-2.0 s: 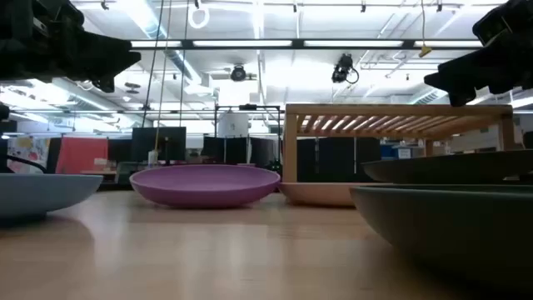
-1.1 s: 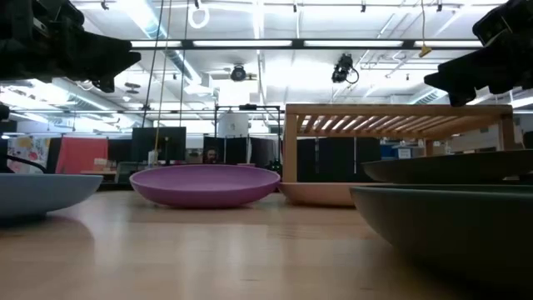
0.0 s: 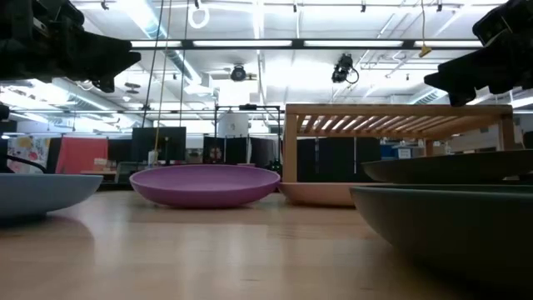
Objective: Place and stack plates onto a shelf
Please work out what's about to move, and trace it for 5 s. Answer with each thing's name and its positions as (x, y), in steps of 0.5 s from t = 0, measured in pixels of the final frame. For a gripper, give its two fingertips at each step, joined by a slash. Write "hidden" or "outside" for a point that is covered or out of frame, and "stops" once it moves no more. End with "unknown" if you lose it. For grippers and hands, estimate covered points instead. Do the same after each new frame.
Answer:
robot's right gripper: (435, 72)/(423, 82) (434, 72)/(423, 82) (440, 17)/(425, 33) outside/(429, 13) outside outside outside/(430, 0) (518, 92)/(486, 103) outside/(500, 148) (531, 173)/(499, 167) (524, 172)/(506, 168)

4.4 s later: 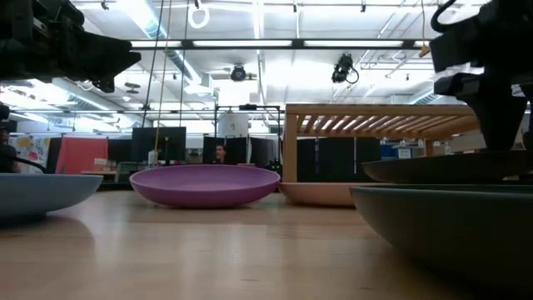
dark gray plate: (461, 167) (462, 168) (463, 168) (465, 168) (453, 137) (439, 103) (422, 65) (405, 28) (408, 35) (417, 54) (426, 73)
peach plate: (343, 194) (344, 191) (345, 187) (346, 183) (347, 190) stops
robot's right gripper: (531, 169)/(499, 164) (526, 172)/(504, 168) (517, 170)/(514, 169) (520, 168)/(519, 168) (519, 142)/(518, 142) (498, 63)/(497, 63) (490, 3)/(489, 3) outside outside (415, 18)/(415, 19) (442, 64)/(442, 64)

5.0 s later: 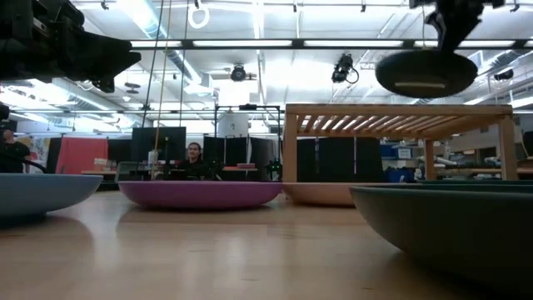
dark gray plate: (426, 73) (425, 83) (425, 92) (425, 100) stops
robot's right gripper: (442, 64)/(442, 64) (454, 86)/(454, 86) (440, 89)/(440, 89) (441, 95)/(440, 95) (441, 95)/(440, 95) (443, 96)/(438, 95) (444, 96)/(436, 94) (445, 95)/(437, 93) (441, 73)/(431, 78) (429, 29)/(415, 42) (440, 19)/(419, 36)

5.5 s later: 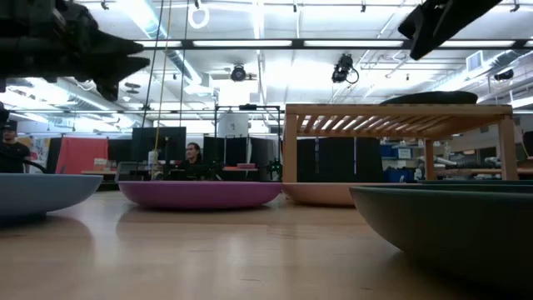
peach plate: hidden hidden hidden hidden hidden hidden hidden hidden (188, 173) (206, 139) (244, 93)
robot's left gripper: (151, 61)/(145, 49) (173, 97)/(173, 90) (184, 133)/(180, 134) (174, 170)/(167, 174) (177, 183)/(171, 188) (177, 185)/(171, 189) (175, 192)/(169, 197) (174, 192)/(173, 193) (173, 182)/(172, 182) (195, 135)/(195, 135) (233, 85)/(233, 86)
robot's right gripper: (435, 43)/(415, 59) (435, 48)/(415, 64) (435, 48)/(415, 63) (434, 48)/(415, 63) (435, 48)/(415, 63) (435, 48)/(415, 63) (434, 48)/(415, 63) (435, 47)/(415, 63) (456, 37)/(431, 58) (461, 33)/(436, 57) (464, 31)/(439, 56)

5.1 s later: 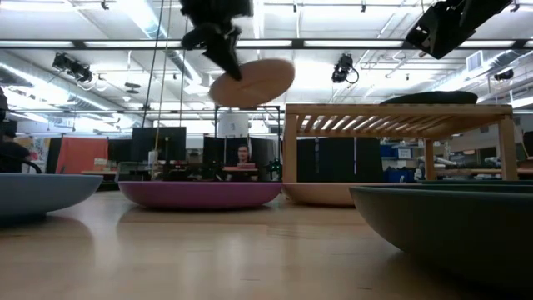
peach plate: (252, 83) (294, 47) (322, 56) (331, 83) (330, 85) (326, 91) (329, 99) (332, 100) stops
robot's left gripper: (241, 78)/(241, 78) (272, 55)/(271, 56) (304, 69)/(303, 69) (312, 97)/(312, 98) (310, 98)/(310, 99) (309, 98)/(309, 99) (312, 97)/(310, 101) (311, 96)/(309, 102) (314, 89)/(314, 94) (315, 89)/(314, 95) (322, 82)/(322, 88)

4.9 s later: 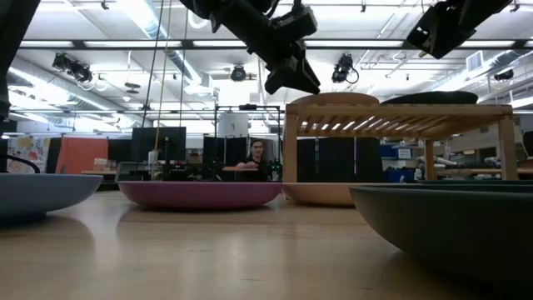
dark green plate: (510, 199) (510, 199) (510, 199) (510, 199) (510, 199) (510, 199) (510, 199) (510, 199) (511, 177) (510, 140) (499, 85)
robot's left gripper: (319, 84)/(319, 90) (332, 67)/(332, 74) (342, 52)/(341, 60) (341, 53)/(340, 60) (341, 53)/(340, 60) (341, 53)/(340, 60) (341, 53)/(341, 60) (341, 51)/(341, 58) (300, 24)/(297, 28) (222, 53)/(217, 51) (221, 107)/(216, 108)
robot's right gripper: (464, 31)/(439, 56) (515, 39)/(488, 65) outside/(529, 121) outside/(531, 172) outside/(531, 192) outside outside outside outside outside outside

